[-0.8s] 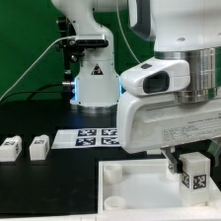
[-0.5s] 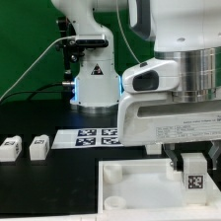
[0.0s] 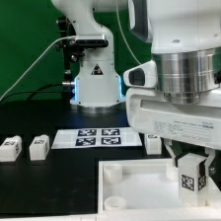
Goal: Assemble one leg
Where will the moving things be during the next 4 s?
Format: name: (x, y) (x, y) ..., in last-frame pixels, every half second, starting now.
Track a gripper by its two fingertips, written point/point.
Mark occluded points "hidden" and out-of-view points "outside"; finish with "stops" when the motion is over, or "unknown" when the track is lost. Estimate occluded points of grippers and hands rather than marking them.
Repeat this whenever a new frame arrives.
gripper: (185, 167)/(203, 173) (190, 166)/(195, 174) (182, 164)/(212, 176) (175, 167)/(219, 170) (180, 171)/(217, 169) (185, 169)/(206, 173) (193, 168)/(200, 177) (196, 167)/(197, 178) (198, 161)/(200, 181)

